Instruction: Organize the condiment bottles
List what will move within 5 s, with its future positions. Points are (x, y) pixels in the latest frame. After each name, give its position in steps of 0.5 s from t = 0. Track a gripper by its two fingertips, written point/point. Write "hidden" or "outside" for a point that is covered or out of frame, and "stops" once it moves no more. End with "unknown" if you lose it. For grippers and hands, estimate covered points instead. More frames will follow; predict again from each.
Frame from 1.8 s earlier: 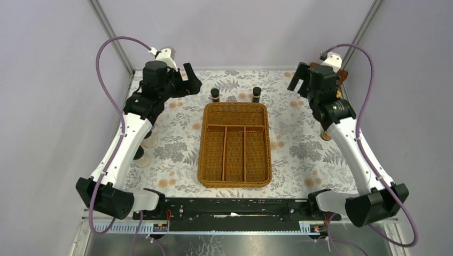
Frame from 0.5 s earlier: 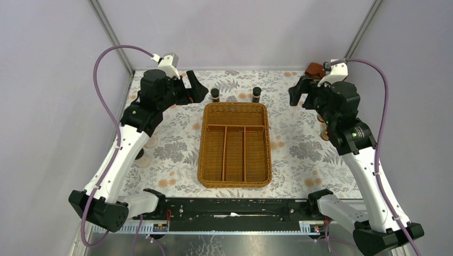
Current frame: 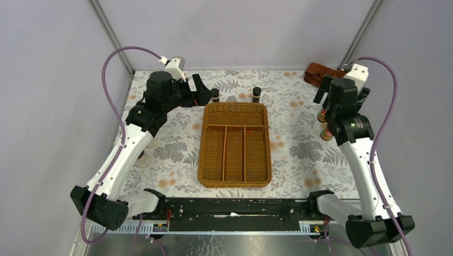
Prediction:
robot's right gripper: (325, 93)/(349, 101) (325, 95)/(345, 105) (325, 95)/(344, 104) (325, 95)/(343, 104) (328, 93)/(345, 102) (329, 90)/(343, 97) stops

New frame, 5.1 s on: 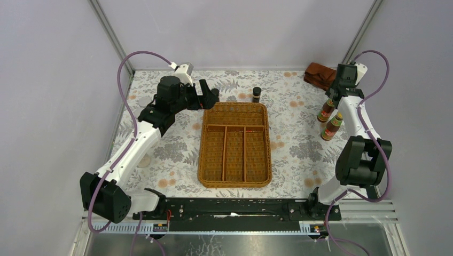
red sauce bottle with yellow cap: (326, 110) (326, 110) (325, 110) (322, 110) (316, 109) (304, 106) (291, 97) (281, 95) (273, 99) (278, 102) (286, 109)
robot's right gripper: (334, 93)/(340, 97) (333, 93)/(340, 97) (332, 94)/(339, 98) (330, 94)/(337, 98) (320, 93)/(327, 95) (307, 90)/(315, 92) (296, 77)/(304, 78) (283, 78)/(290, 79) (272, 81)/(280, 81) (278, 84)/(286, 84) (288, 93)/(296, 93)

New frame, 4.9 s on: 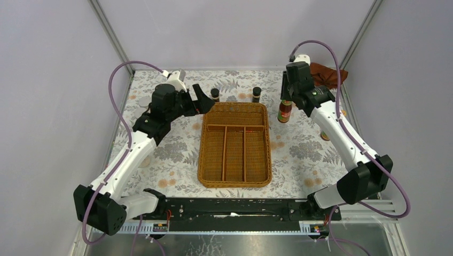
robot's right gripper: (285, 91)/(293, 92) (292, 93)/(299, 94) (291, 92)/(299, 93) (290, 92)/(297, 93) (290, 92)/(298, 93) (288, 92)/(300, 94) (289, 84)/(302, 86) (273, 62)/(287, 61) (258, 83)/(269, 81) (252, 87)/(264, 86) (250, 90)/(262, 88)

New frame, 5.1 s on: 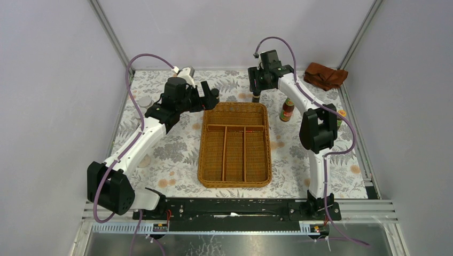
black-capped spice jar: (256, 95) (256, 95) (256, 95) (257, 95) (258, 95) (258, 94) (258, 89) (260, 90) (260, 96) (257, 105) (254, 110)
robot's left gripper: (200, 102)/(218, 100) (201, 103)/(218, 101) (201, 103)/(218, 101) (200, 103)/(217, 101) (201, 104)/(218, 102) (201, 105)/(218, 103) (201, 106)/(217, 104) (201, 108)/(217, 105) (202, 111)/(218, 108) (204, 113)/(220, 109) (205, 115)/(221, 112)
robot's right gripper: (250, 90)/(262, 88) (249, 90)/(261, 88) (250, 92)/(260, 91) (252, 91)/(259, 90) (253, 91)/(261, 90) (253, 91)/(261, 89) (254, 86)/(262, 84) (257, 85)/(265, 84) (255, 89)/(263, 88) (254, 99)/(262, 97) (250, 106)/(259, 104)

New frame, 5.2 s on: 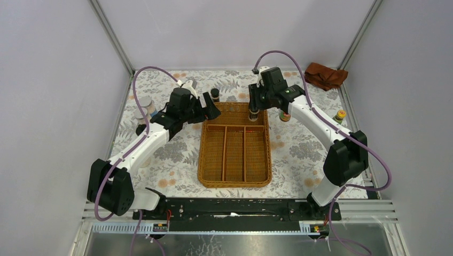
robot's left gripper: (204, 116)/(220, 112) (204, 116)/(220, 112) (204, 116)/(220, 113) (205, 116)/(221, 113) (206, 116)/(222, 113) (206, 116)/(222, 113) (206, 114)/(222, 111) (203, 108)/(220, 104) (202, 107)/(218, 103) (206, 96)/(222, 94) (207, 97)/(223, 97)
robot's right gripper: (250, 107)/(258, 105) (248, 108)/(256, 106) (248, 110)/(255, 108) (249, 107)/(257, 105) (249, 105)/(257, 104) (247, 106)/(259, 104) (245, 99)/(257, 97) (242, 86)/(255, 83) (243, 80)/(256, 78) (244, 80)/(257, 78) (242, 76)/(255, 74)

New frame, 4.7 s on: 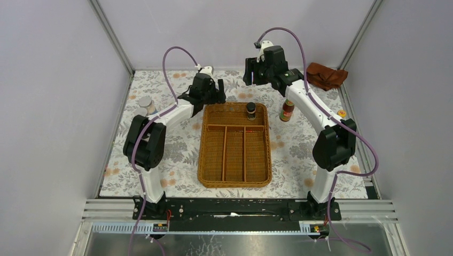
black-capped spice jar: (215, 95) hidden hidden hidden hidden (217, 91) (215, 92) (214, 96) (217, 104) (219, 111) (221, 115)
robot's left gripper: (208, 96)/(224, 95) (207, 96)/(222, 96) (208, 90)/(223, 91) (209, 91)/(220, 91) (210, 90)/(217, 90) (210, 86)/(218, 86) (207, 80)/(216, 80) (207, 86)/(216, 86) (212, 94)/(221, 95) (215, 102)/(223, 102) (216, 109)/(224, 109)

